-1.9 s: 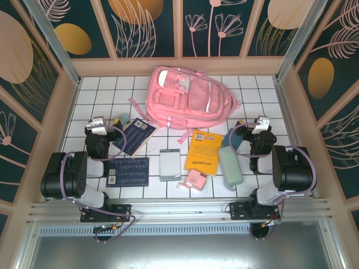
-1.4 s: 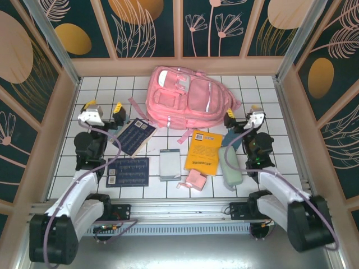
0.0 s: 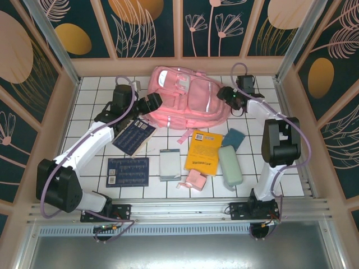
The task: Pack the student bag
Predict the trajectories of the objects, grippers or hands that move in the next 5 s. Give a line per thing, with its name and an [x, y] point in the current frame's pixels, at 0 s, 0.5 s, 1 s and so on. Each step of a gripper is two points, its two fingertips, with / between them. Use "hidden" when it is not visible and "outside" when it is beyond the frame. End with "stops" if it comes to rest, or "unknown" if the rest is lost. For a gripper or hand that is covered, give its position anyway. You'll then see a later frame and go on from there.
pink backpack: [189, 98] [189, 98] [189, 98] [189, 98] [188, 98] [179, 97] [167, 99] [162, 103] [163, 100] [165, 98] [167, 97]
navy blue book with cream pages: [135, 137] [135, 137] [135, 137] [135, 137] [134, 137] [133, 138] [127, 145] [125, 151] stops
navy blue notebook: [128, 172] [128, 172] [128, 172] [128, 172] [128, 172] [128, 173] [126, 180] [126, 185] stops
robot's left gripper: [145, 104]/[159, 99] [148, 106]/[161, 101] [149, 105]/[162, 100] [148, 105]/[162, 100] [149, 106]/[162, 101] [151, 101]/[163, 96] [171, 97]/[179, 93] [179, 97]/[181, 96] [178, 85]/[179, 85] [177, 76]/[177, 76] [178, 81]/[178, 81]
robot's right gripper: [220, 95]/[228, 101] [216, 96]/[221, 99] [211, 98]/[216, 101] [218, 97]/[223, 100] [214, 104]/[217, 106] [202, 99]/[202, 99] [189, 96]/[189, 96] [184, 95]/[184, 95] [178, 90]/[192, 93] [174, 130]/[182, 126] [178, 129]/[183, 125]

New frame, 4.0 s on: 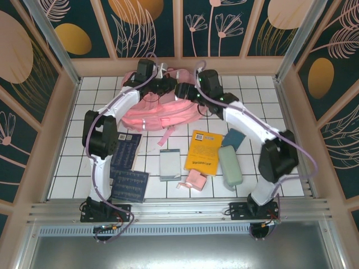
pink backpack: [163, 100] [165, 98] [167, 97] [167, 97] [167, 96] [167, 96] [167, 96] [168, 97] stops
robot's left gripper: [179, 85]/[179, 85] [177, 76]/[177, 76] [178, 81]/[178, 81] [178, 80]/[178, 80] [177, 77]/[177, 77] [177, 78]/[177, 78] [176, 78]/[177, 78] [176, 80]/[176, 80] [179, 80]/[179, 80] [185, 75]/[185, 75] [188, 83]/[196, 80]
robot's right gripper: [178, 89]/[192, 92] [174, 129]/[182, 125] [178, 129]/[183, 125] [173, 125]/[177, 122] [171, 126]/[176, 124] [170, 122]/[174, 120] [174, 122]/[175, 122] [187, 119]/[188, 119] [205, 109]/[205, 109] [206, 109]/[206, 109] [184, 132]/[184, 132]

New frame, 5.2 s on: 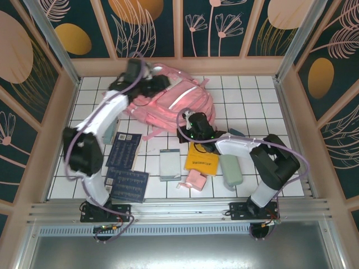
pink backpack: [169, 99] [164, 96] [161, 95] [160, 95] [159, 95] [160, 95] [172, 94] [197, 99] stops
robot's left gripper: [162, 89]/[170, 84] [146, 122]/[149, 117] [151, 122]/[154, 118] [151, 116]/[151, 116] [144, 116]/[144, 116] [144, 114]/[144, 113] [152, 88]/[152, 88] [154, 97]/[157, 94] [159, 116]/[164, 111] [164, 126]/[168, 120] [169, 127]/[173, 121]
robot's right gripper: [178, 131]/[179, 131] [163, 130]/[163, 130] [161, 131]/[161, 131] [163, 131]/[163, 131] [180, 127]/[180, 127] [195, 117]/[195, 117] [196, 108]/[196, 108] [181, 130]/[181, 130] [178, 130]/[178, 130] stops

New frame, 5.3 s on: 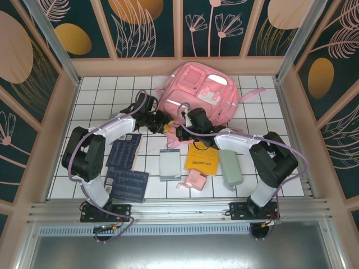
pink backpack: [197, 100] [198, 99] [198, 98] [196, 97] [194, 98] [192, 99] [190, 101] [190, 101] [178, 101] [181, 101] [185, 99]
robot's left gripper: [170, 127]/[173, 123] [172, 123]/[172, 123] [169, 117]/[169, 117] [167, 114]/[168, 114] [164, 110]/[164, 110] [162, 110]/[162, 109] [170, 99]/[170, 99] [173, 99]/[173, 98] [166, 102]/[166, 102] [176, 96]/[176, 96] [182, 86]/[182, 85]
robot's right gripper: [177, 132]/[178, 132] [178, 132]/[178, 132] [181, 128]/[181, 128] [196, 128]/[196, 128] [216, 122]/[217, 122] [219, 117]/[225, 119] [199, 109]/[211, 119] [194, 106]/[197, 120] [192, 93]/[196, 98] [192, 97]/[207, 103] [218, 90]/[234, 94]

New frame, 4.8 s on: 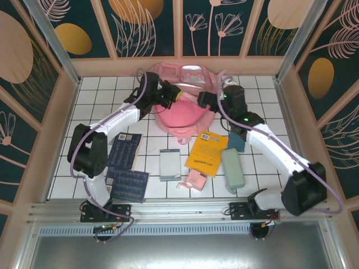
pink pencil sharpener: [195, 180] [195, 180] [195, 180] [195, 180] [193, 179] [192, 178] [188, 176] [185, 161] [191, 106] hidden hidden
robot's left gripper: [181, 92]/[181, 92] [183, 83]/[183, 83] [179, 83]/[179, 83] [179, 84]/[179, 84] [179, 85]/[179, 84] [179, 85]/[179, 84] [179, 85]/[179, 85] [179, 84]/[180, 83] [182, 65]/[182, 64] [186, 63]/[186, 63] [189, 63]/[189, 63]
robot's right gripper: [202, 95]/[221, 99] [207, 104]/[223, 106] [181, 174]/[198, 164] [189, 187]/[205, 175] [192, 192]/[207, 179] [193, 188]/[202, 180] [189, 187]/[199, 178] [186, 172]/[196, 163] [189, 113]/[201, 114] [180, 90]/[196, 96] [181, 91]/[199, 91]

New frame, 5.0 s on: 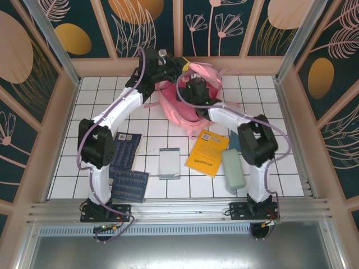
mint green pencil case: [233, 169] [233, 169] [233, 167] [232, 164] [231, 161] [230, 154] [227, 146] [225, 137] [195, 111] [185, 100] [187, 100]
robot's left gripper: [189, 63]/[189, 63] [191, 64]/[191, 64] [190, 66]/[191, 65] [191, 68]/[191, 67] [191, 70]/[191, 69] [190, 70]/[190, 70] [190, 71]/[190, 71] [189, 69]/[190, 69] [188, 63]/[188, 63] [188, 63]/[188, 63] [191, 64]/[191, 64]
robot's right gripper: [181, 90]/[199, 91] [195, 109]/[216, 108] [220, 146]/[240, 151] [226, 163]/[245, 170] [227, 153]/[239, 162] [224, 154]/[243, 164] [221, 162]/[239, 171] [223, 146]/[237, 153] [189, 117]/[201, 117] [177, 103]/[189, 101] [177, 103]/[194, 98]

